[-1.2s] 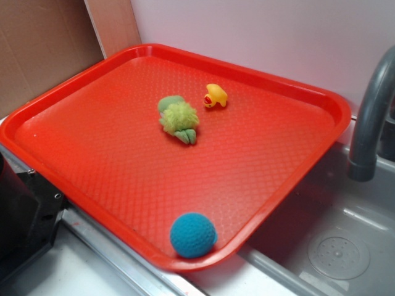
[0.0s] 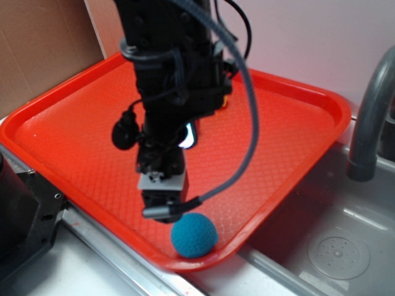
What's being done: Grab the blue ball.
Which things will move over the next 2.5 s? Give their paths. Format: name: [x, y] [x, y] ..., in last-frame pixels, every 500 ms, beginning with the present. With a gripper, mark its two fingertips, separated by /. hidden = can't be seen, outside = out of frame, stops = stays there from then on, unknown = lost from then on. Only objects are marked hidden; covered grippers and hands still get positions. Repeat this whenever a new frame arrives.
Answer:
blue ball: [194, 235] [195, 235] [195, 235] [191, 231] [139, 142] [65, 33]
robot's right gripper: [191, 143]/[183, 196] [186, 190]/[138, 237] [205, 217]/[163, 261] [207, 233]/[181, 263] [153, 149]/[143, 174] [59, 32]/[66, 46]

